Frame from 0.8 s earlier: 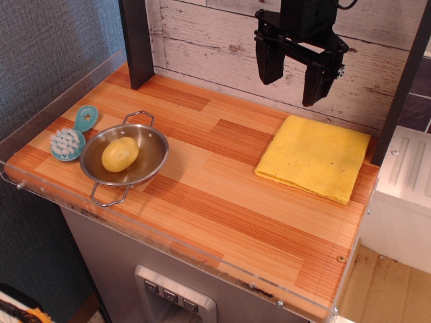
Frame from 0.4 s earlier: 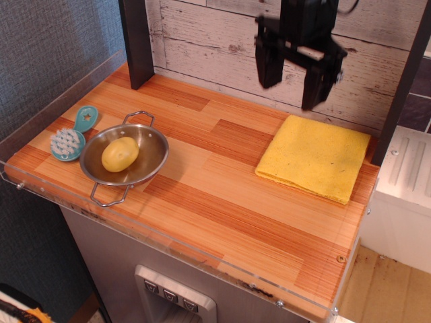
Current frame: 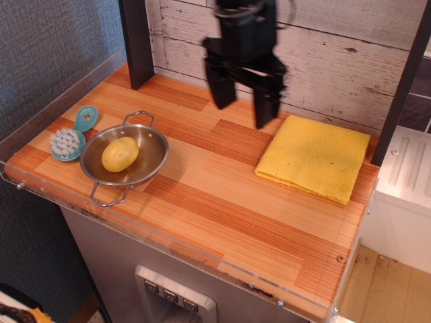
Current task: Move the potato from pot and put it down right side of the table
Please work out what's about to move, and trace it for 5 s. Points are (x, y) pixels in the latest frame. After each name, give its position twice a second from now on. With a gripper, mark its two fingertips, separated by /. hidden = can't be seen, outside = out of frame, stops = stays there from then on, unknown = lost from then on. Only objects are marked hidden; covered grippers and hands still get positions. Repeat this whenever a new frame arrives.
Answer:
yellow potato: (120, 154) (120, 154) (121, 155) (123, 156) (129, 151) (144, 136) (158, 120) (198, 159) (238, 197) (263, 213) (279, 215)
black robot gripper: (225, 106)/(263, 126) (175, 100)/(209, 124) (147, 121)/(181, 143) (118, 141)/(153, 162) (108, 149)/(143, 168) (125, 139)/(159, 155) (143, 128)/(175, 141) (181, 166)/(214, 182) (218, 205)/(253, 222) (242, 223)/(276, 243) (239, 211)/(282, 238)

